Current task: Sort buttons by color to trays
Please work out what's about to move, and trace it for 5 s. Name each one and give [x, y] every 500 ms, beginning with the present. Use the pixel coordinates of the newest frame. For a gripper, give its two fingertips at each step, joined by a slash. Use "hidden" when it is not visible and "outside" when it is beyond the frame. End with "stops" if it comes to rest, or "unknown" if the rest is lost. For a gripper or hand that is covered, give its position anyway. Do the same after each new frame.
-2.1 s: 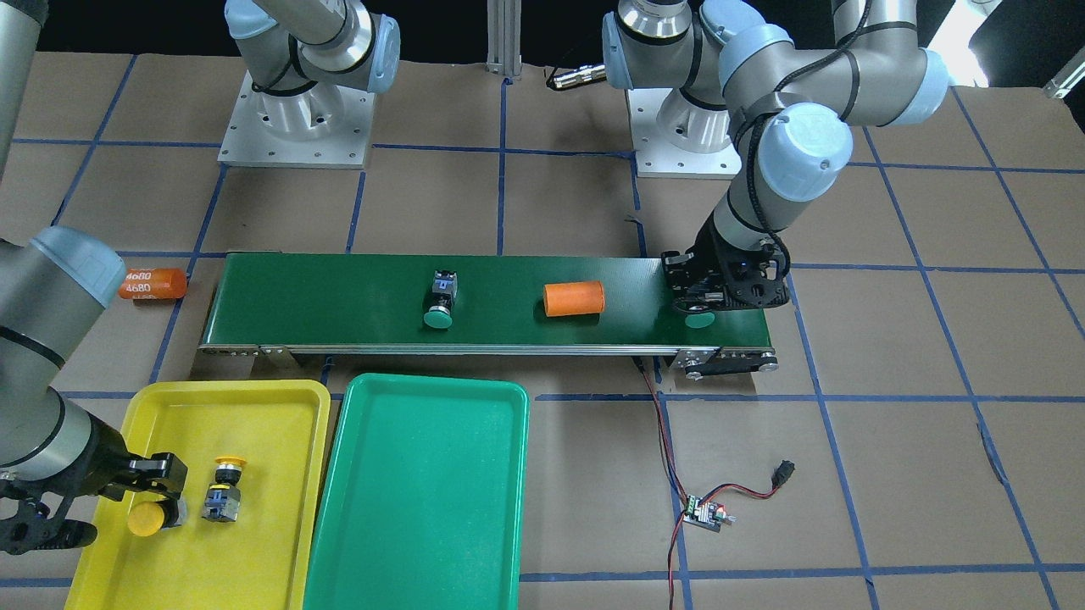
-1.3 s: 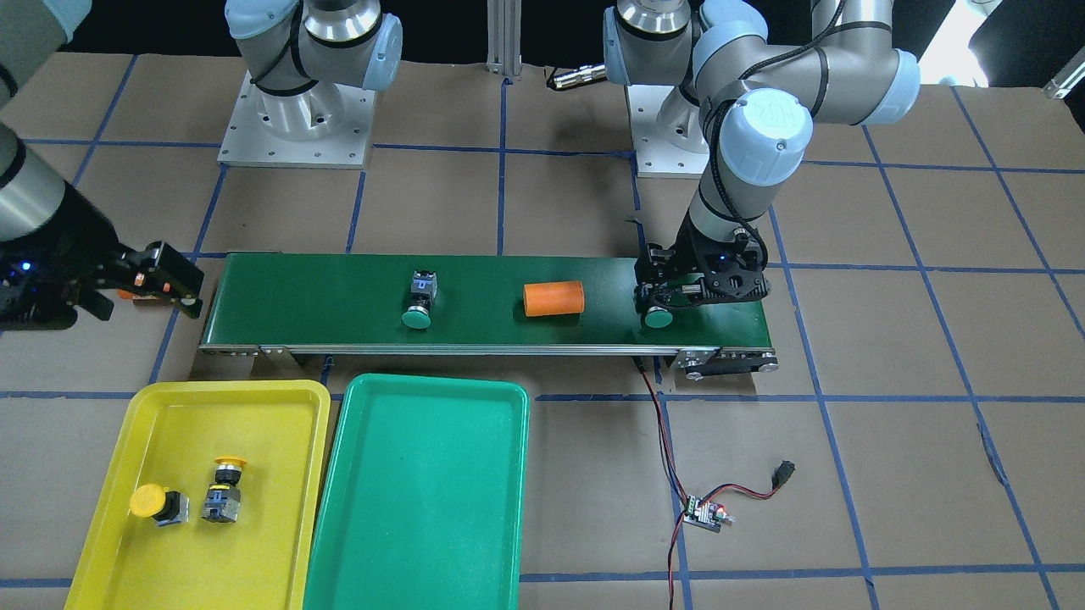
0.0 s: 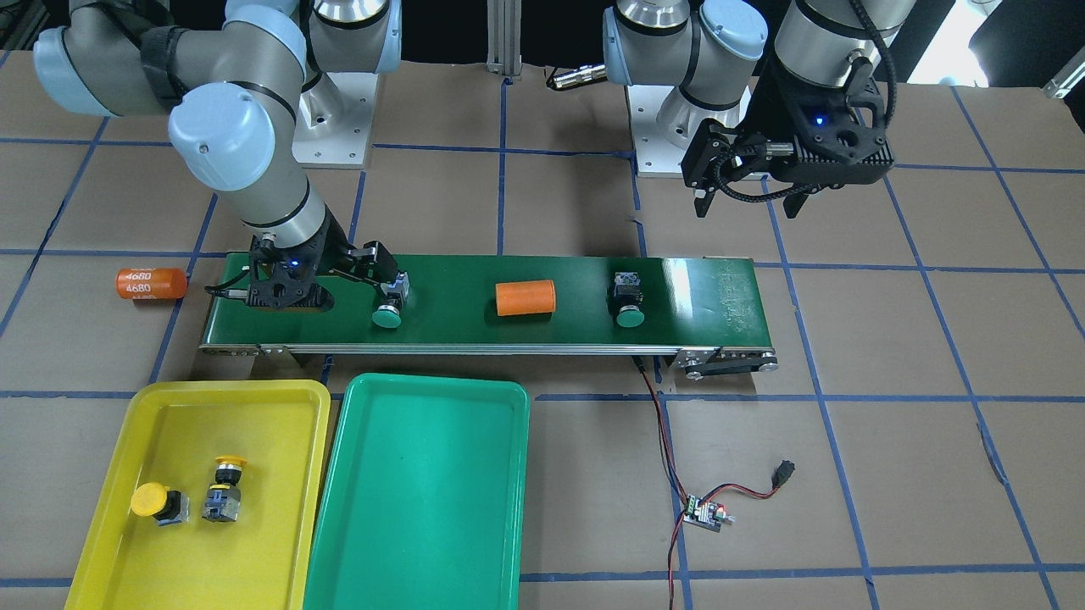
green push button: [390, 302] [378, 301] [366, 300] [353, 323] [341, 353] [350, 401] [367, 454] [380, 496] stops
green push button: [627, 300] [616, 300] [605, 300] [595, 300] [586, 300] [572, 300] [558, 300] [543, 300] [529, 299] [515, 298] [500, 298]
plain orange cylinder: [526, 298] [514, 298] [502, 298] [492, 298] [482, 298] [468, 298] [452, 298] [436, 298] [422, 297] [408, 297] [393, 297]
robot's left gripper: [785, 212]/[704, 211] [804, 191]/[725, 192] stops
robot's right gripper: [381, 290]/[317, 290] [393, 296]/[332, 294] [380, 306]/[344, 304] [363, 314]/[341, 313] [353, 401]/[328, 401] [361, 463]/[333, 463] [355, 426]/[281, 423] [307, 280]/[227, 274] [306, 232]/[229, 229] [284, 233]/[209, 228] [322, 229]/[245, 224]

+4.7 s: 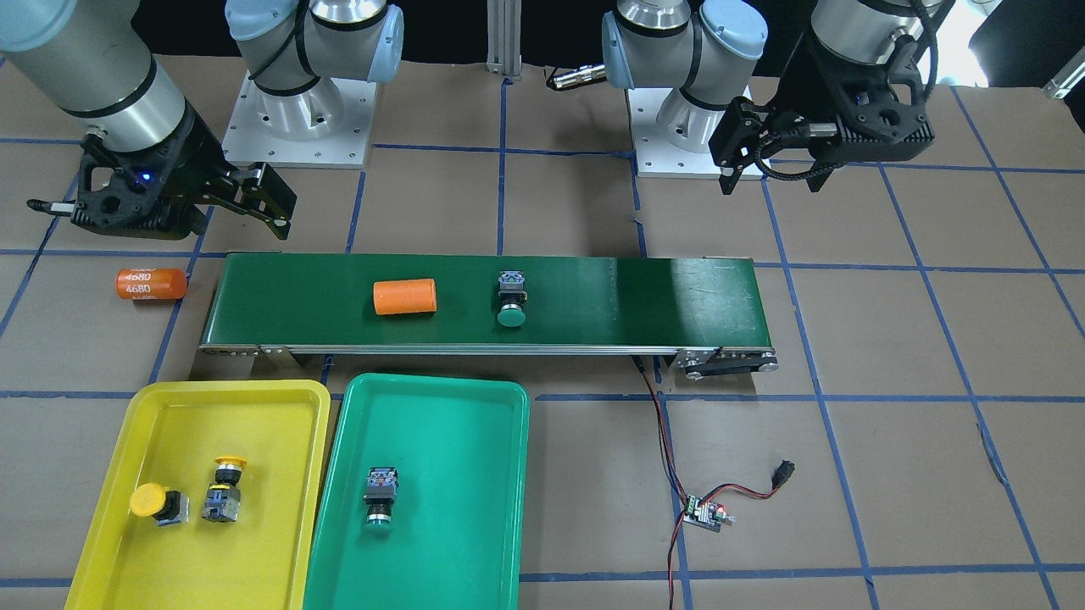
green push button: [510, 298] [494, 298] [479, 298] [463, 298] [449, 299] [436, 300] [423, 301] [413, 305] [405, 311] [398, 315] hidden
plain orange cylinder: [404, 297] [388, 297] [372, 297] [356, 297] [341, 297] [326, 297] [312, 296] [300, 295] [290, 295] [278, 295] [262, 295]
robot's right gripper: [291, 231]/[216, 224] [329, 230]/[251, 226] [336, 232]/[260, 227] [369, 240]/[296, 237] [409, 263]/[339, 261] [445, 283]/[378, 282] [449, 287]/[388, 284] [436, 291]/[394, 288] [424, 297]/[397, 296] [415, 358]/[384, 356] [426, 442]/[393, 441]

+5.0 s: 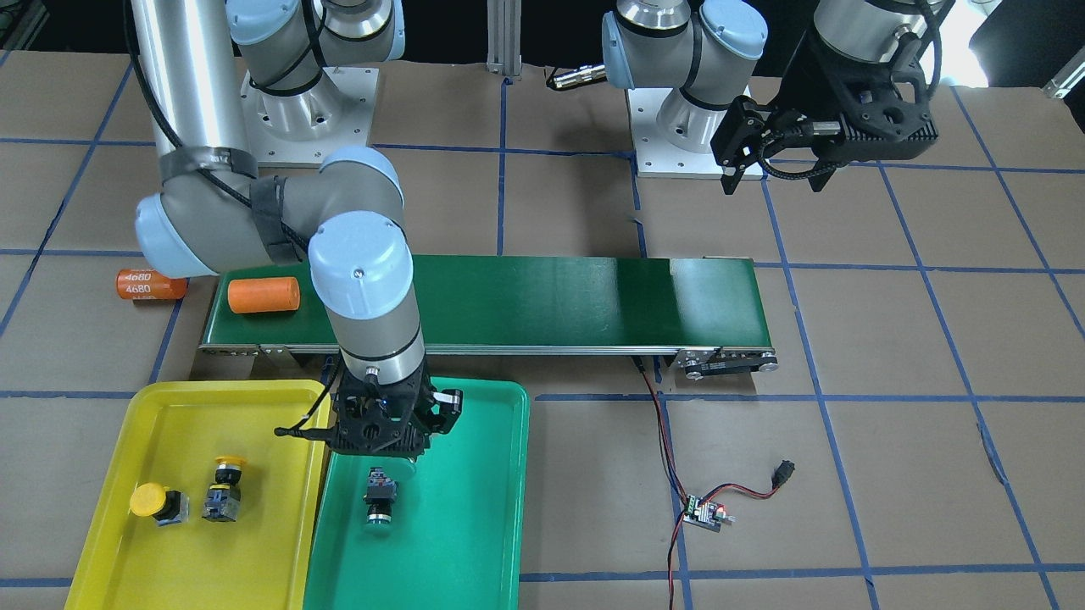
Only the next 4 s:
plain orange cylinder: [263, 295] [251, 295] [239, 295] [226, 294] [198, 308] [160, 331] [141, 338] [133, 333] [125, 329]
robot's right gripper: [424, 439]/[392, 438] [437, 432]/[374, 429] [399, 270]/[318, 263] [373, 214]/[294, 205] [343, 224]/[268, 214] [324, 223]/[249, 211] [313, 217]/[236, 207] [304, 212]/[225, 203] [302, 208]/[223, 200]

